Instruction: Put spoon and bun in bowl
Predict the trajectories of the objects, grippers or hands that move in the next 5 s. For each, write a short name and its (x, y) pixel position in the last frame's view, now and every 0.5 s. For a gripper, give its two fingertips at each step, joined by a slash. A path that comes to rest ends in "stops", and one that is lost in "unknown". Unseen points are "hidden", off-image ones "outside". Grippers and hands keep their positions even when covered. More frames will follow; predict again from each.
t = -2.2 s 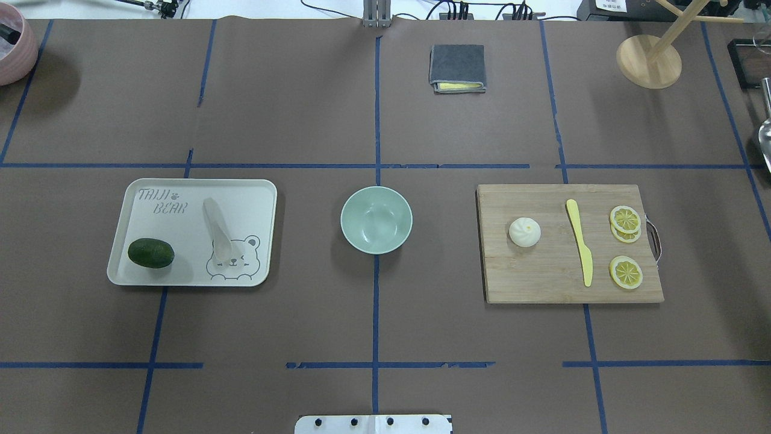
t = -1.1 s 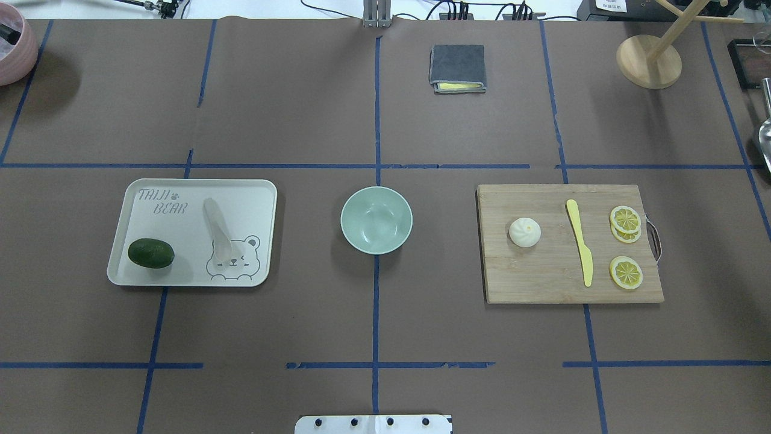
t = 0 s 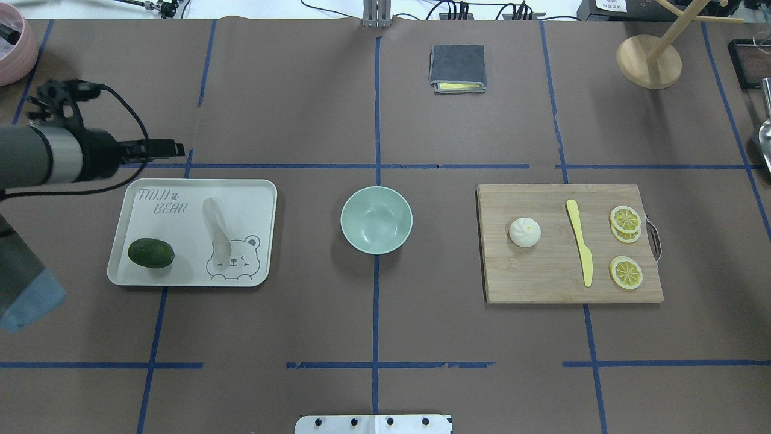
white ceramic spoon: (218, 230) (218, 230) (218, 230) (218, 230) (216, 230) (234, 221) (285, 207) (327, 207) (352, 214) (362, 216) (365, 215)
robot's left gripper: (155, 172)/(194, 163) (180, 201)/(213, 192) (190, 205)/(221, 199) (204, 218)/(232, 214) (212, 218)/(221, 216) (225, 209)/(232, 208) (279, 189)/(287, 187) (316, 190)/(323, 186) (340, 202)/(347, 197) (348, 205)/(355, 199) (341, 206)/(364, 191)

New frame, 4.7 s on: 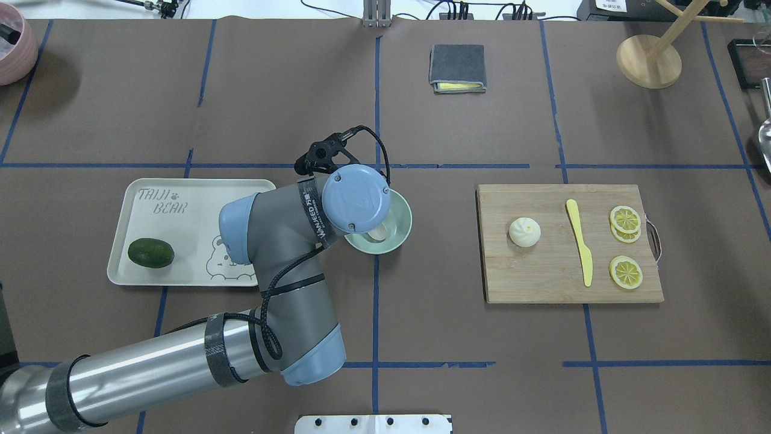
white round bun: (524, 231) (524, 231) (524, 231) (524, 231) (524, 231) (524, 231) (524, 231) (524, 231) (523, 226) (501, 210) (439, 200)
robot's left gripper: (349, 204)/(358, 197) (321, 209)/(363, 190) (248, 172)/(300, 177) (144, 109)/(199, 127) (3, 61)/(57, 85) outside outside stops
robot's right gripper: outside outside (756, 122)/outside (623, 144)/(671, 144) (552, 180)/(600, 180) (522, 208)/(571, 204) (508, 236)/(553, 232) (507, 240)/(545, 236) (515, 235)/(535, 232) (502, 208)/(509, 208) (440, 198)/(446, 198)

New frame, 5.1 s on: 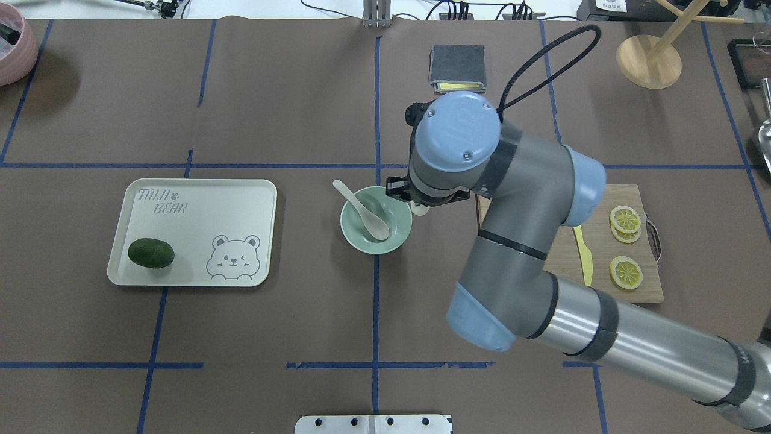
white round bun: (420, 201) (387, 211) (377, 222) (381, 234) stops
robot's right gripper: (422, 201)/(427, 201) (383, 213)/(388, 214) (362, 207)/(401, 209) (361, 203)/(408, 204) (424, 150)/(473, 148) (607, 104)/(654, 90) (748, 152)/outside outside outside outside outside

